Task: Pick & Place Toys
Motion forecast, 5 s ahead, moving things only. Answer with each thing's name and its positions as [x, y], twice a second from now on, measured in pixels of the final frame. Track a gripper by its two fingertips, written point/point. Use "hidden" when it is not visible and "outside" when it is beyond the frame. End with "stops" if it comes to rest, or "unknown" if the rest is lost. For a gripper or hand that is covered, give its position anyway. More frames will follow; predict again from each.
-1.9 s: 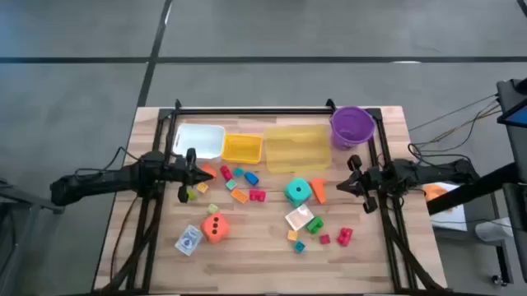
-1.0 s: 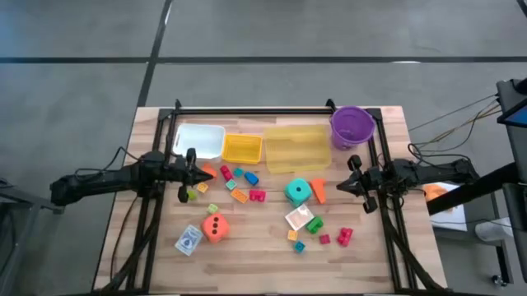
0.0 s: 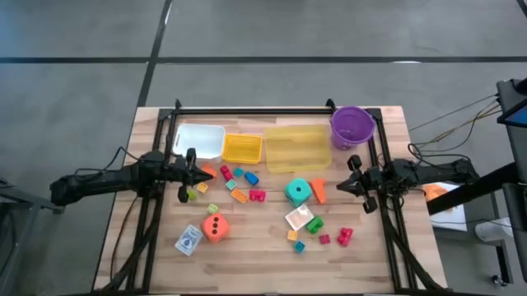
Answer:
robot's left gripper: [213, 178]/[213, 179] [213, 177]/[213, 178] [212, 166]/[212, 167] [213, 166]/[213, 167] [218, 158]/[218, 159] stops
robot's right gripper: [336, 189]/[336, 188] [337, 187]/[337, 186] [344, 180]/[344, 179] [339, 180]/[339, 179] [332, 184]/[330, 174] [324, 187]/[327, 179] [323, 200]/[330, 193] [321, 203]/[328, 196] [318, 199]/[326, 193] stops

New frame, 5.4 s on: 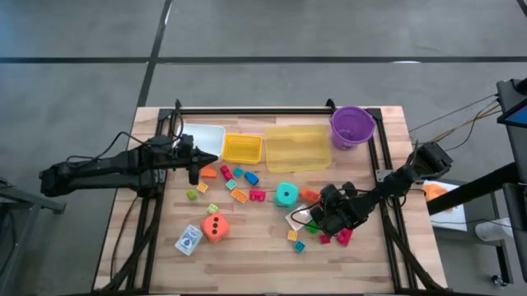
long orange toy brick: [310, 196] [311, 192] [311, 190] [313, 168] [306, 150] [293, 151] [284, 153] [283, 157] [283, 160] stops
robot's right gripper: [322, 197]/[324, 196] [323, 197]/[323, 197] [321, 197]/[321, 197] [322, 176]/[322, 176] [318, 152]/[318, 152] [302, 152]/[302, 152] [294, 153]/[294, 153] [294, 152]/[294, 152] [292, 155]/[292, 155] [291, 158]/[291, 158] [291, 159]/[291, 159]

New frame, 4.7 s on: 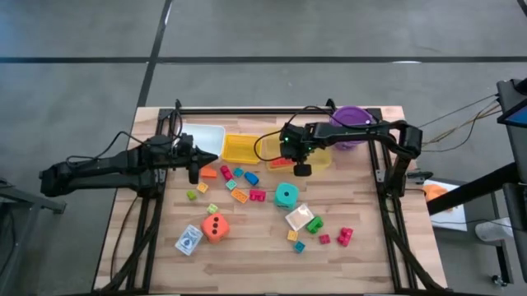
robot's right gripper: [291, 158]/[291, 158] [291, 159]/[291, 159] [291, 162]/[290, 158] [288, 159]/[287, 150] [291, 156]/[293, 146] [292, 172]/[293, 161] [294, 186]/[297, 175] [311, 216]/[311, 204] [319, 226]/[317, 215] stops

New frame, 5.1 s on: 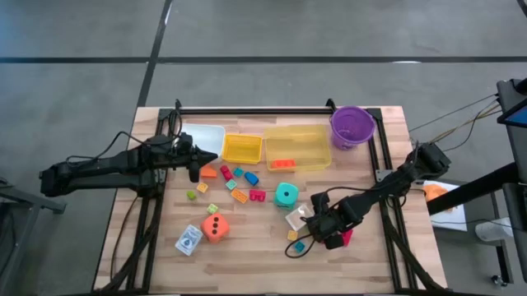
green toy brick: hidden hidden hidden hidden hidden hidden hidden [301, 191] [293, 159] [289, 152] [284, 154]
robot's right gripper: [319, 228]/[316, 217] [318, 228]/[315, 218] [318, 226]/[316, 219] [317, 224]/[316, 220] [317, 224]/[316, 220] [316, 224]/[315, 220] [316, 222]/[315, 218] [304, 189]/[305, 185] [293, 152]/[294, 149] [290, 153]/[291, 150] [285, 154]/[286, 150]

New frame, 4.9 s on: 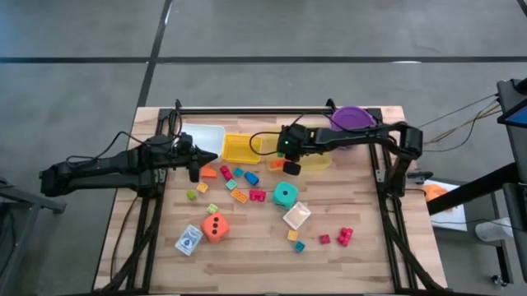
robot's right gripper: [285, 153]/[286, 150] [283, 155]/[284, 152] [290, 159]/[291, 156] [290, 159]/[291, 156] [289, 162]/[291, 152] [295, 165]/[296, 151] [307, 197]/[304, 182] [308, 217]/[303, 203] [309, 218]/[302, 205] [305, 220]/[297, 207] [299, 218]/[291, 205]

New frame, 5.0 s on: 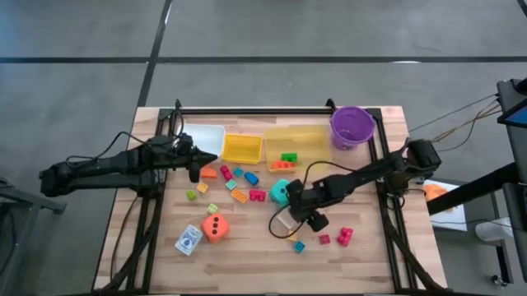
white playing card box: [291, 215] [291, 215] [291, 215] [291, 215] [291, 215] [291, 215] [291, 215] [291, 216] [293, 222] [289, 223] [280, 200]
robot's right gripper: [299, 218]/[291, 205] [293, 219]/[286, 205] [293, 222]/[287, 208] [296, 224]/[287, 204] [299, 223]/[287, 205] [301, 221]/[288, 205] [305, 221]/[292, 206] [303, 220]/[295, 208] [304, 228]/[297, 214] [298, 230]/[292, 215] [285, 205]/[283, 190]

